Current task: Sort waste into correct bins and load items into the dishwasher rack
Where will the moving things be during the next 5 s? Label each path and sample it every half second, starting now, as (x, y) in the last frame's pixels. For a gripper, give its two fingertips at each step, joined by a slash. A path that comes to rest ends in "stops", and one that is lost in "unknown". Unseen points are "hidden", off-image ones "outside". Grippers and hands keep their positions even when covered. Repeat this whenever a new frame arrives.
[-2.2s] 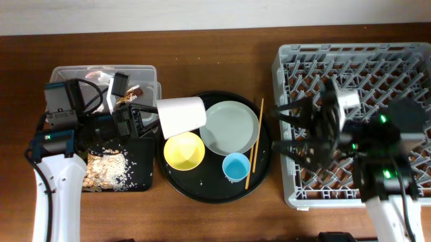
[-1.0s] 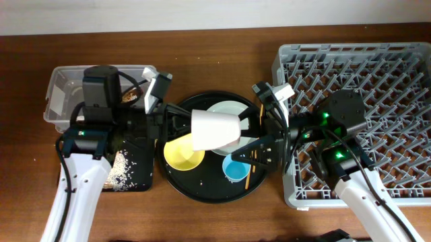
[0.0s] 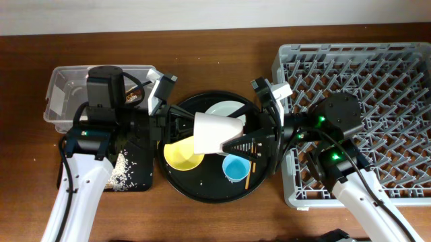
pale pink cup: (218, 133) (222, 134) (227, 125) (268, 87) (302, 58) (305, 71) (306, 86) (302, 95) hidden hidden hidden
robot's left gripper: (207, 125)/(207, 125) (211, 126)/(211, 127) (206, 113)/(209, 119) (182, 103)/(189, 106) (182, 106)/(189, 108) (173, 112)/(182, 112) (173, 115)/(182, 115) (173, 115)/(182, 115) (170, 119)/(180, 118) stops
robot's right gripper: (225, 148)/(219, 127) (224, 145)/(219, 128) (229, 134)/(226, 119) (266, 85)/(268, 79) (310, 51)/(316, 56) (325, 66)/(339, 71) (300, 86)/(315, 89) (296, 89)/(322, 94) (286, 100)/(301, 101) (283, 114)/(298, 112) (277, 119)/(295, 117)

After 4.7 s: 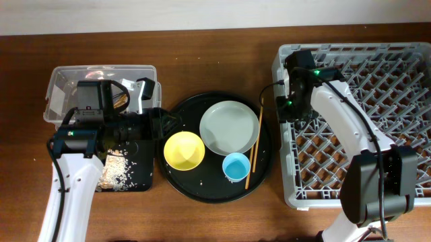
light blue cup: (236, 167) (236, 167) (236, 167) (236, 167) (236, 167) (235, 170) (223, 143) (206, 124) (199, 113) (199, 113) (211, 123)
robot's left gripper: (170, 120)/(180, 119) (168, 122)/(178, 121) (197, 138)/(212, 140) (218, 155)/(233, 159) (220, 162)/(230, 164) (224, 165)/(224, 165) (211, 137)/(211, 137) (185, 117)/(185, 117) (183, 106)/(183, 106) (182, 105)/(182, 105) (200, 115)/(200, 115)
robot's right gripper: (280, 118)/(295, 117) (277, 107)/(298, 105) (272, 92)/(305, 90) (273, 95)/(306, 92) (273, 95)/(306, 92) (273, 95)/(306, 92) (273, 95)/(306, 92) (269, 99)/(301, 97) (259, 111)/(271, 105) (266, 116)/(270, 100) (261, 152)/(261, 121)

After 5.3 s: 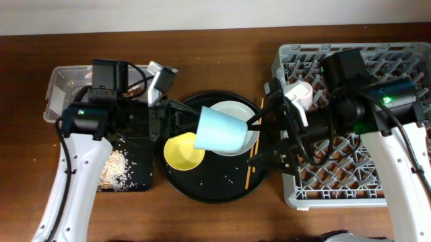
light blue cup: (220, 130) (222, 136) (225, 141) (224, 141) (225, 136) (224, 133) (227, 128) (237, 116) (277, 110) (307, 114) (309, 126)
robot's left gripper: (208, 120)/(208, 120) (212, 127)/(212, 127) (212, 129)/(212, 129) (211, 128)/(211, 128) (212, 122)/(212, 122) (211, 120)/(211, 122) (211, 121)/(212, 124) (209, 115)/(212, 124) (202, 113)/(208, 121) (200, 116)/(207, 123) (191, 117)/(201, 123)
robot's right gripper: (250, 162)/(246, 128) (243, 169)/(234, 132) (242, 167)/(231, 130) (233, 157)/(222, 129) (230, 154)/(220, 129) (228, 150)/(220, 127) (237, 138)/(230, 116) (240, 131)/(237, 111) (277, 106)/(291, 101) (308, 117)/(330, 119) (312, 130)/(335, 132)

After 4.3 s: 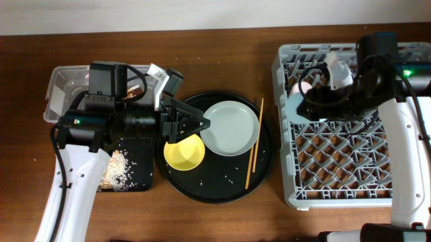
light blue cup: (306, 109) (308, 121) (311, 133) (310, 141) (308, 144) stops
robot's left gripper: (202, 114)/(208, 122) (194, 117)/(203, 123) (188, 118)/(199, 123) (187, 119)/(198, 124) (187, 120)/(198, 125) (156, 121)/(172, 121) (119, 132)/(135, 126) (152, 133)/(168, 131) (168, 141)/(182, 140) (158, 139)/(172, 137) (165, 147)/(172, 146)
robot's right gripper: (300, 111)/(321, 112) (312, 123)/(335, 125) (307, 137)/(330, 139) (302, 141)/(323, 142) (299, 140)/(326, 142) (278, 122)/(304, 121) (222, 148)/(247, 131) stops

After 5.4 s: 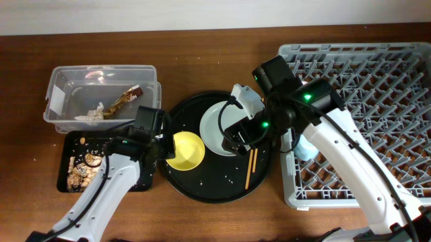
yellow bowl: (184, 151) (185, 149) (191, 147) (204, 143) (216, 146) (221, 146) (219, 144) (220, 143) (220, 139) (231, 113) hidden
robot's left gripper: (160, 148)/(167, 147) (164, 154)/(168, 153) (165, 149)/(165, 149) (187, 144)/(187, 144) (197, 148)/(197, 148) (199, 144)/(199, 144) (198, 143)/(198, 143) (198, 144)/(198, 144) (190, 140)/(208, 140) (134, 127)/(175, 125) (122, 128)/(164, 123)
robot's right gripper: (225, 147)/(250, 130) (225, 147)/(250, 130) (223, 145)/(249, 128) (239, 130)/(257, 124) (231, 131)/(246, 125) (235, 133)/(243, 130) (236, 140)/(242, 137) (237, 138)/(237, 138) (235, 135)/(236, 135) (246, 110)/(246, 109) (322, 61)/(322, 61)

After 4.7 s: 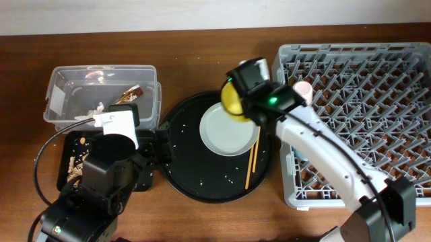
yellow bowl: (238, 99) hidden hidden hidden (405, 60) (399, 61) (391, 65) (383, 68) (374, 75) (366, 81) (365, 81)
robot's right gripper: (267, 92)/(267, 92) (357, 46)/(357, 46) outside outside (405, 59)/(406, 59) (407, 55)/(407, 55) (392, 57)/(394, 56) (374, 59)/(378, 57) (350, 66)/(357, 62) (331, 66)/(345, 61) (369, 69)/(388, 72)

